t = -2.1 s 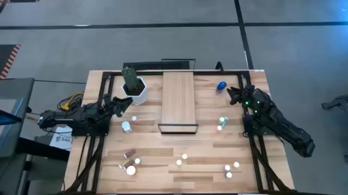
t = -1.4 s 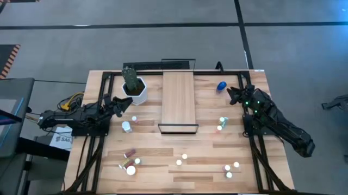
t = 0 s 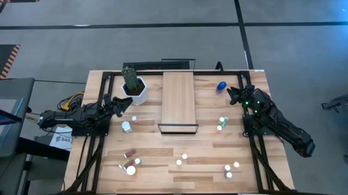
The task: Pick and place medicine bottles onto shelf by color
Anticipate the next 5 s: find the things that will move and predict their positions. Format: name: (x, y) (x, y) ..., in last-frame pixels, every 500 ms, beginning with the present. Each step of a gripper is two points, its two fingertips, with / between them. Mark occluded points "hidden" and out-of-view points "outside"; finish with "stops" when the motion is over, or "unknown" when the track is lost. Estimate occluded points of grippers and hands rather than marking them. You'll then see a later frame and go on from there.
robot's left gripper: (132, 98)/(133, 101) (132, 98)/(133, 101) (128, 93)/(129, 96) (139, 94)/(141, 95) (142, 105)/(147, 106) (132, 117)/(139, 118) stops

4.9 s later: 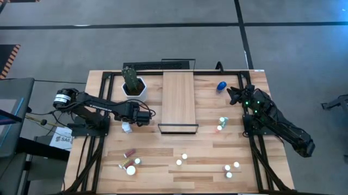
robot's left gripper: (132, 118)/(138, 119) (135, 118)/(138, 118) (144, 108)/(147, 109) (152, 104)/(155, 104) (167, 102)/(170, 103) (170, 91)/(173, 92) (167, 79)/(170, 80) stops

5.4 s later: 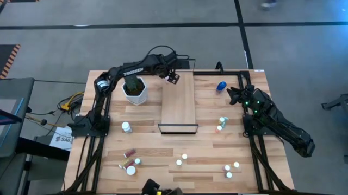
large white medicine bottle: (127, 127) (127, 127) (127, 127) (127, 127) (127, 127) (127, 127) (127, 127) (127, 127) (127, 127) (131, 124) (139, 118)
robot's left gripper: (163, 73)/(171, 77) (163, 76)/(171, 82) (163, 91)/(172, 98) (164, 98)/(171, 103) (133, 106)/(141, 109) (120, 121)/(128, 121) (119, 124)/(131, 125) (118, 127)/(131, 125) (122, 126)/(129, 126) (127, 124)/(132, 124) (136, 117)/(142, 118)

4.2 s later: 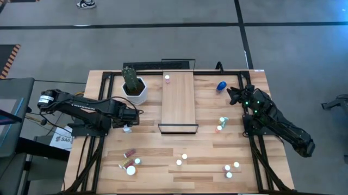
large white medicine bottle: (127, 127) (135, 121) (143, 115) (155, 108) (163, 100) (165, 95) (166, 91) (167, 88) stops
robot's left gripper: (124, 126)/(129, 126) (130, 123)/(135, 123) (142, 114)/(147, 115) (153, 106)/(158, 108) (163, 99)/(167, 102) (164, 93)/(168, 96) (165, 89)/(169, 92) (166, 86)/(169, 89) (166, 83)/(170, 86) (167, 82)/(172, 86) (167, 79)/(174, 84)

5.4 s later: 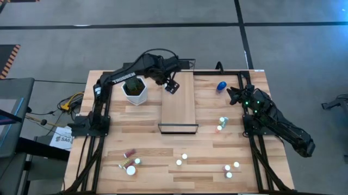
robot's left gripper: (161, 81)/(170, 87) (154, 97)/(160, 102) (128, 112)/(134, 115) (124, 140)/(129, 142) (122, 151)/(127, 153) (121, 149)/(131, 155) (122, 148)/(132, 154) (120, 150)/(130, 156) (122, 150)/(131, 155) (124, 149)/(130, 153) (126, 148)/(130, 150)

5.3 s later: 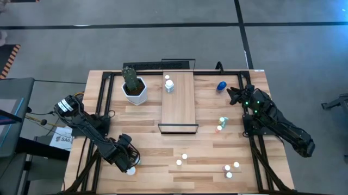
small maroon bottle with white cap: hidden hidden hidden hidden hidden hidden (148, 116) (148, 110) (146, 99) (144, 87) (141, 75)
robot's left gripper: (125, 148)/(129, 150) (127, 148)/(130, 151) (131, 146)/(134, 149) (131, 144)/(135, 147) (131, 145)/(133, 147) (132, 143)/(134, 145) (146, 120)/(148, 120) (150, 100)/(150, 101) (146, 94)/(147, 96) (145, 83)/(146, 85) (138, 67)/(138, 70)
robot's right gripper: (226, 89)/(230, 88) (226, 89)/(230, 88) (226, 89)/(230, 88) (226, 89)/(230, 88) (226, 89)/(230, 88) (226, 89)/(230, 88) (226, 89)/(230, 88) (226, 89)/(230, 88) (229, 83)/(230, 83) (251, 78)/(246, 75) (228, 71)/(227, 67)

